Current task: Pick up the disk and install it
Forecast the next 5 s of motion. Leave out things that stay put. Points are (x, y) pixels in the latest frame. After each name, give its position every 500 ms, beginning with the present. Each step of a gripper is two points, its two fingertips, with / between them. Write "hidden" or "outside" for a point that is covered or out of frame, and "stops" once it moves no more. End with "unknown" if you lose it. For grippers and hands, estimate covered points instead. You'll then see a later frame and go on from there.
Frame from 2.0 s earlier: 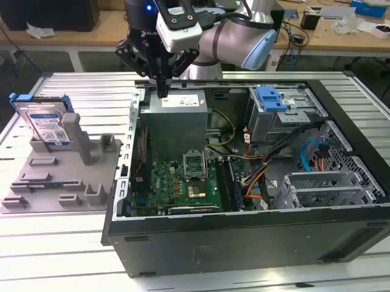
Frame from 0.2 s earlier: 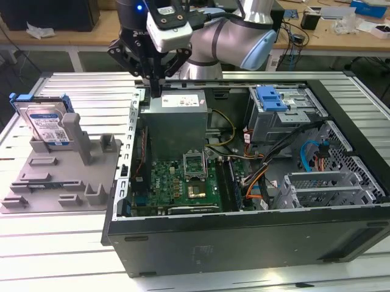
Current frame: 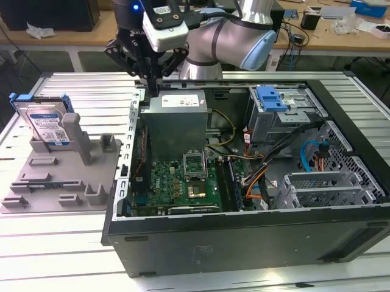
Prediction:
gripper: (152, 95)/(151, 95) (143, 92)/(143, 92) (134, 89)/(134, 89) (126, 86)/(126, 86) (119, 84)/(119, 84) (107, 82)/(106, 82) (97, 80)/(96, 80) (86, 78)/(86, 78) (76, 76)/(76, 76) (67, 75)/(67, 75) (54, 73)/(54, 73)

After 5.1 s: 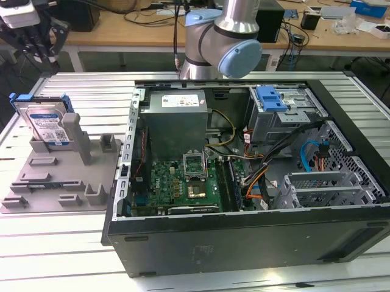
gripper: (52, 73)/(52, 73) (41, 71)/(41, 71) (28, 70)/(28, 70) (26, 70)/(25, 70) stops

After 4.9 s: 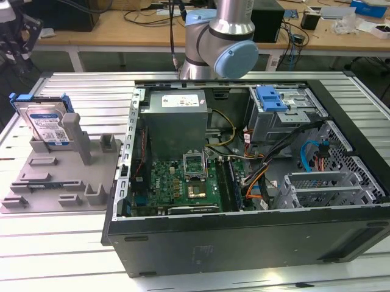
gripper: (25, 70)/(25, 70) (26, 70)/(23, 70) (32, 69)/(14, 71) (31, 69)/(13, 72) (30, 68)/(12, 73) (29, 68)/(12, 73) (28, 68)/(12, 74) stops

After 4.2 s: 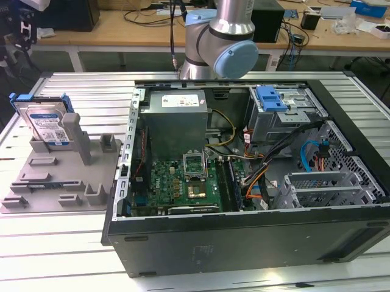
gripper: (26, 69)/(12, 76) (25, 69)/(12, 77) (24, 69)/(13, 78) (23, 70)/(14, 79) (23, 71)/(15, 79) (22, 72)/(16, 80) (21, 72)/(15, 80) (20, 72)/(15, 80) (21, 73)/(15, 81) (22, 74)/(16, 82) (24, 75)/(18, 84)

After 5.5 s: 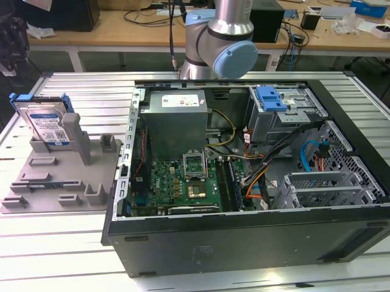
gripper: (24, 77)/(18, 86) (24, 78)/(18, 86) (25, 78)/(18, 86) (25, 79)/(18, 87) (24, 80)/(18, 89) (24, 82)/(17, 91) (24, 82)/(17, 91) (24, 81)/(16, 92) (25, 83)/(17, 94) (26, 85)/(18, 96) (26, 86)/(19, 97)

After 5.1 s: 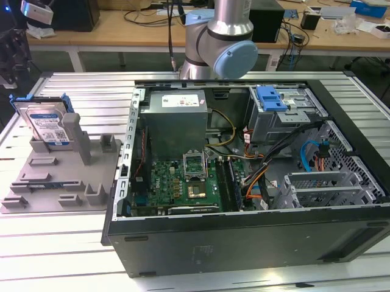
gripper: (27, 87)/(19, 98) (28, 89)/(20, 100) (29, 91)/(21, 102) (29, 92)/(22, 103) (30, 93)/(23, 104) (31, 94)/(23, 106) (31, 96)/(24, 107) (31, 97)/(24, 108) stops

